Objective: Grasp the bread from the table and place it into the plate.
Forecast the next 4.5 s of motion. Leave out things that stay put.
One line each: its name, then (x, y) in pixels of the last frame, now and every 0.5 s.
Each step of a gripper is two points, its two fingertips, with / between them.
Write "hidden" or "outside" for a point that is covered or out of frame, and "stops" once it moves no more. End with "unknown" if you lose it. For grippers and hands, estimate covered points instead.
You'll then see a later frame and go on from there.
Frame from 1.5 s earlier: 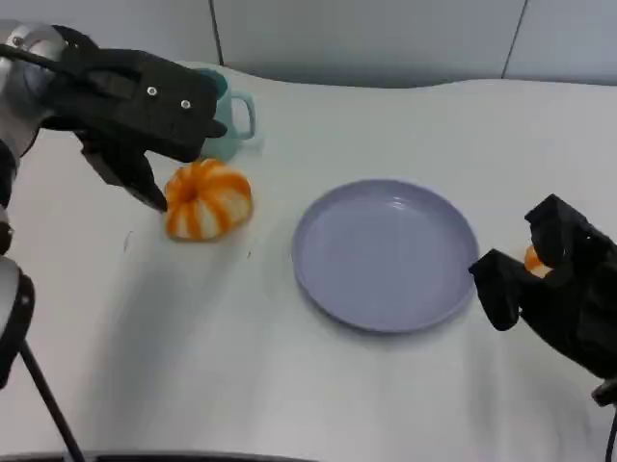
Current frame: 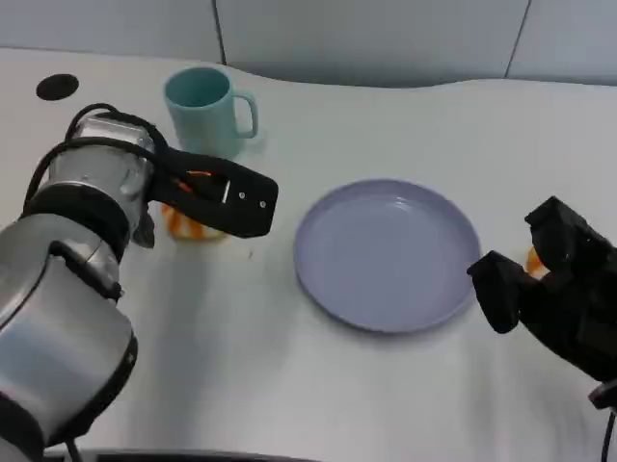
orange striped bread: (207, 199) (207, 199) (207, 199) (204, 198) (202, 196) (202, 193) (202, 189) stops
teal mug: (206, 114) (206, 114) (206, 114) (206, 114) (206, 114) (209, 107) (213, 96) (217, 88) stops
left gripper: (151, 245)/(216, 186) (151, 255)/(211, 209) (151, 265)/(206, 233) (139, 282)/(200, 249) (125, 305)/(191, 255) (130, 293)/(192, 229) (147, 256)/(201, 181) (162, 227)/(209, 143) (191, 215)/(225, 121) (275, 170)/(263, 48)

